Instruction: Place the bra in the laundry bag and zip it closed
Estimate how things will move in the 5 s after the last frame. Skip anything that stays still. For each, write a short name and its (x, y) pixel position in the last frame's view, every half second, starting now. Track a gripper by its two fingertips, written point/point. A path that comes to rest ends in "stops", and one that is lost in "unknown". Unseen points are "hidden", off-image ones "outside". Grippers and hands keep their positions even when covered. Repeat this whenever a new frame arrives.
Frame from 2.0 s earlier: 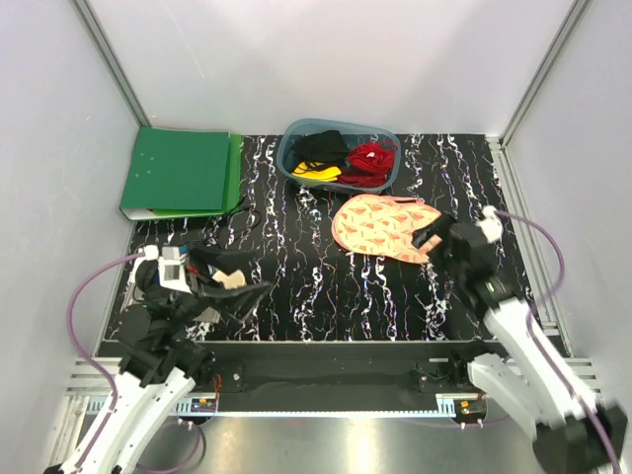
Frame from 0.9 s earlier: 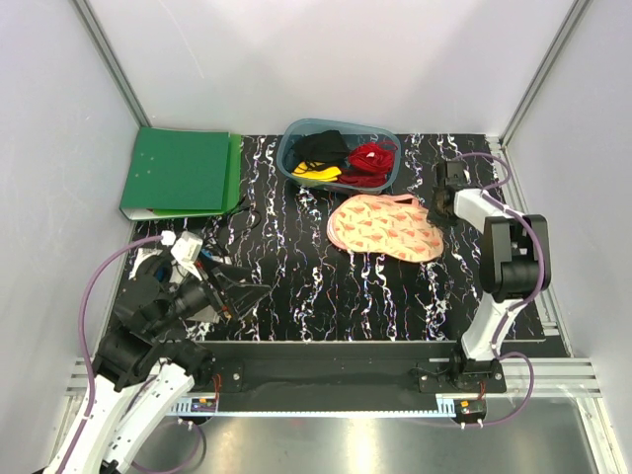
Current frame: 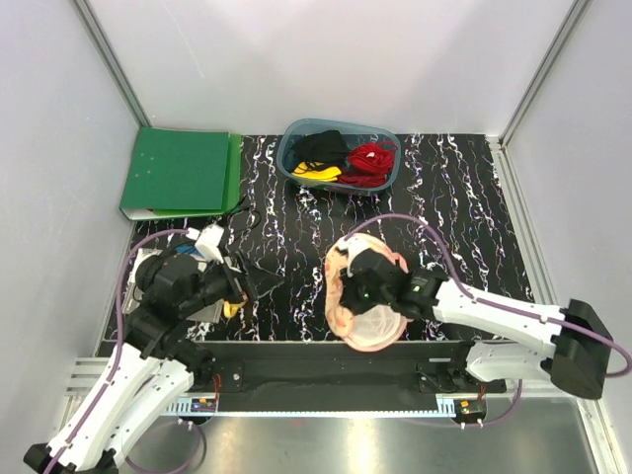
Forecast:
pink patterned laundry bag: (365, 292) (359, 295) (359, 295) (356, 297) (343, 301) (331, 292) stops
robot's left gripper: (262, 281)/(282, 278) (297, 296)/(319, 299) (354, 294)/(381, 314) (350, 302)/(352, 304) (322, 297)/(322, 297) (275, 291)/(276, 291) (270, 290)/(270, 290) (265, 293)/(265, 293) (245, 290)/(275, 287) (265, 275)/(294, 280) (264, 268)/(291, 271)
robot's right gripper: (342, 302)/(342, 302) (333, 313)/(352, 312) (398, 298)/(423, 314) (396, 314)/(415, 323) (363, 296)/(383, 303) (387, 281)/(396, 286) (374, 269)/(391, 274) (396, 267)/(405, 269) (392, 214)/(424, 221) (340, 162)/(358, 152) (335, 186)/(343, 169)

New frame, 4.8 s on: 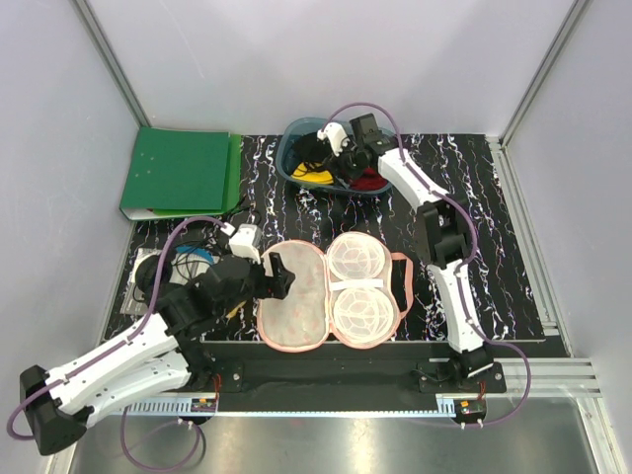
yellow bra with black straps: (315, 174) (312, 172) (311, 161) (308, 143) (331, 191) (324, 271) (315, 298) (309, 298) stops
robot's left gripper: (265, 270)/(293, 274) (263, 267)/(290, 270) (266, 269)/(292, 272) (269, 270)/(293, 271) (269, 271)/(292, 271) (276, 281)/(299, 278) (279, 310)/(302, 304) stops
robot's right gripper: (336, 184)/(347, 169) (330, 185)/(334, 171) (327, 175)/(327, 175) (324, 141)/(324, 141) (345, 199)/(345, 199) (333, 303)/(338, 301) (310, 307)/(326, 301) (303, 305)/(317, 300) (308, 299)/(318, 296) (306, 302)/(314, 299) (313, 298)/(313, 298)

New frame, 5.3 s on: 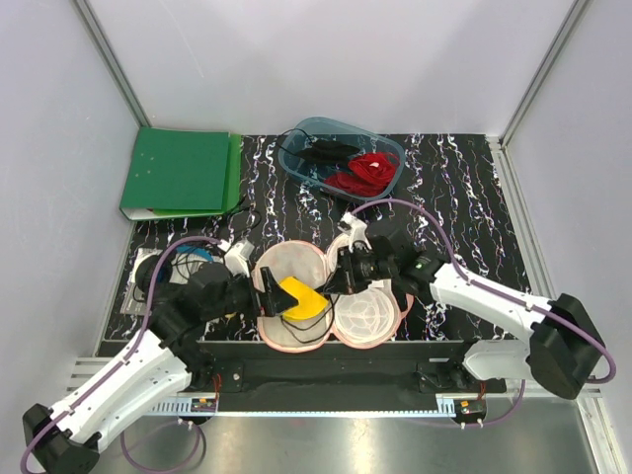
yellow bra with black straps: (302, 300) (291, 308) (291, 309) (291, 308) (312, 292) (322, 290) (330, 270) (323, 274) (313, 274) (318, 271) (316, 269)
robot's left gripper: (274, 301)/(297, 301) (267, 293)/(290, 290) (273, 294)/(295, 290) (286, 301)/(310, 307) (304, 297)/(330, 316) (324, 292)/(324, 292) (322, 272)/(322, 272) (323, 273)/(323, 273) (308, 273)/(308, 273) (314, 272)/(314, 272) (314, 271)/(314, 271)
robot's right gripper: (325, 290)/(326, 290) (313, 318)/(325, 320) (311, 313)/(318, 317) (315, 306)/(315, 306) (325, 290)/(325, 290) (336, 281)/(339, 283) (350, 298)/(366, 292) (334, 301)/(350, 286) (333, 301)/(333, 300) (340, 318)/(346, 316) (327, 299)/(350, 289)

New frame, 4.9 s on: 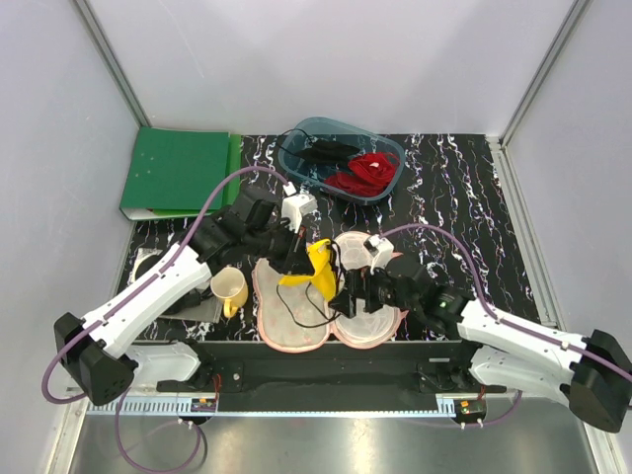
yellow bra with black straps: (316, 270) (316, 267) (323, 280) (341, 294) (354, 292) stops
robot's left gripper: (314, 271)/(314, 271) (314, 271)/(314, 271) (306, 263)/(306, 263) (340, 275)/(340, 275) (355, 268)/(356, 268) (341, 267)/(355, 270) (301, 242)/(324, 254) (312, 302)/(331, 306) (319, 279)/(340, 276) (327, 278)/(333, 276) (335, 261)/(335, 261)
robot's right gripper: (330, 303)/(352, 294) (319, 284)/(338, 277) (336, 292)/(336, 292) (353, 319)/(353, 319) (370, 315)/(370, 315) (362, 313)/(368, 315) (362, 300)/(389, 311) (370, 300)/(393, 309) (373, 307)/(385, 311) (374, 310)/(384, 313) (377, 313)/(391, 318)

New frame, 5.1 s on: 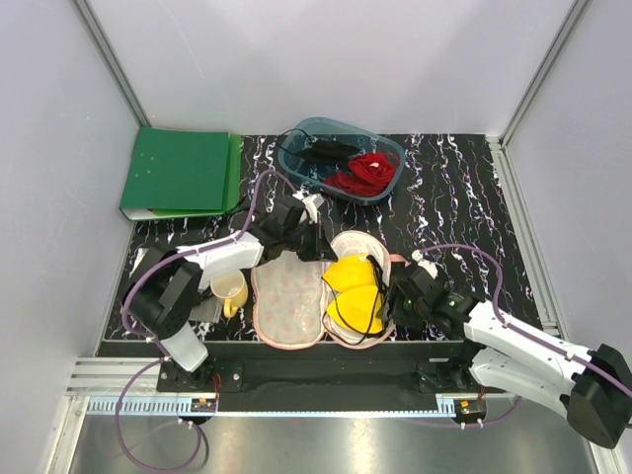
pink patterned laundry bag: (325, 291) (325, 291) (324, 288) (323, 283) (321, 281) stops
yellow bra with black straps: (354, 294) (354, 294) (353, 291) (351, 286) (350, 283) (347, 281) stops
robot's left gripper: (336, 258)/(337, 258) (314, 277)/(332, 273) (325, 278)/(328, 277) (332, 262)/(332, 262) (326, 249)/(326, 249) (311, 262)/(328, 258) (308, 294)/(323, 295) (316, 303)/(316, 303) (318, 278)/(318, 278) (302, 287)/(318, 286) (272, 268)/(294, 266)
robot's right gripper: (378, 315)/(393, 320) (376, 309)/(393, 315) (370, 308)/(385, 312) (368, 305)/(383, 310) (368, 303)/(382, 307) (365, 301)/(374, 304) (363, 297)/(370, 300) (364, 300)/(371, 303) (364, 301)/(368, 302) (366, 299)/(371, 301) (399, 270)/(400, 270)

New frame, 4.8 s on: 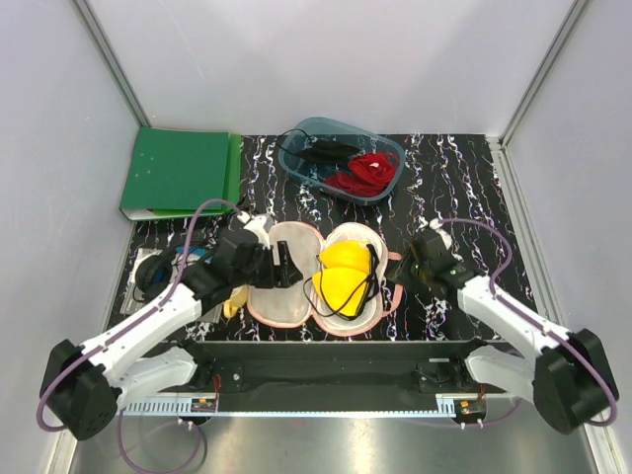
pink patterned laundry bag: (319, 277) (320, 277) (329, 276) (340, 275) (341, 275) (345, 273) (347, 271) (356, 271) (365, 275) (361, 281) (367, 282)
yellow bra with black straps: (345, 278) (345, 278) (355, 278) (365, 278) (365, 278) (368, 277) (364, 277) (363, 277) (362, 278) (360, 278) hidden
robot's left gripper: (279, 275)/(301, 275) (263, 264)/(285, 258) (261, 263)/(286, 255) (265, 271)/(289, 264) (271, 277)/(292, 271) (283, 275)/(283, 275) (287, 258)/(287, 258) (313, 253)/(313, 253) (341, 258)/(341, 258) (375, 278)/(375, 278) (387, 280)/(390, 280)
robot's right gripper: (390, 276)/(397, 280) (398, 270)/(398, 270) (421, 271)/(421, 271) (419, 264)/(425, 268) (392, 279)/(401, 284) (385, 280)/(395, 285) (374, 277)/(385, 283) (398, 263)/(410, 271) (388, 277)/(392, 280) (384, 276)/(393, 282) (401, 277)/(414, 286)

